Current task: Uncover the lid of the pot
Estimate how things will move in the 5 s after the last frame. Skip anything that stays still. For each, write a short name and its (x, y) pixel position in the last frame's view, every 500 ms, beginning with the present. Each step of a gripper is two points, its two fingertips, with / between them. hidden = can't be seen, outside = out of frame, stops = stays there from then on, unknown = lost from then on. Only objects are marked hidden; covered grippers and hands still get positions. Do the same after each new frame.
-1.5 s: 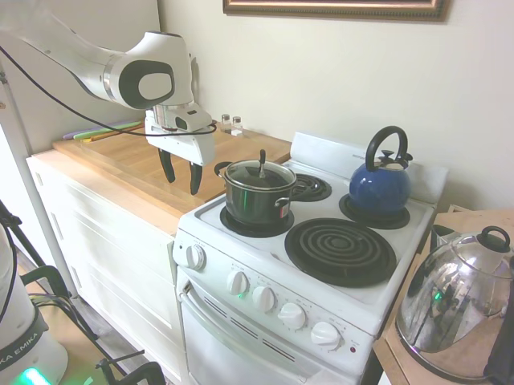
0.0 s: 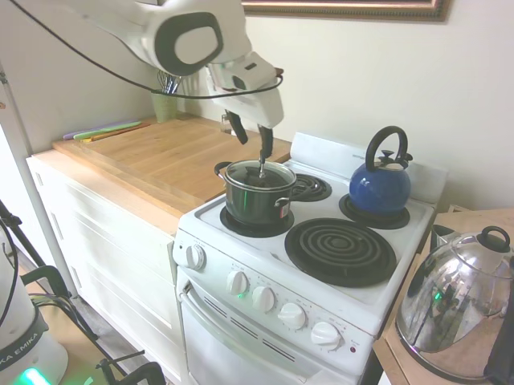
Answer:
glass lid with black handle: (260, 172) (260, 172) (260, 172) (261, 172) (265, 172) (260, 156) (225, 130) (193, 125) (190, 146) (190, 161) (190, 164)
gripper: (271, 154)/(248, 143) (283, 156)/(254, 150) (279, 164)/(254, 159) (272, 164)/(261, 162) (267, 163)/(267, 162) (266, 150)/(265, 150) (221, 106)/(221, 106) (184, 109)/(184, 109) (186, 136)/(186, 136) (188, 151)/(188, 151) (189, 154)/(189, 154)

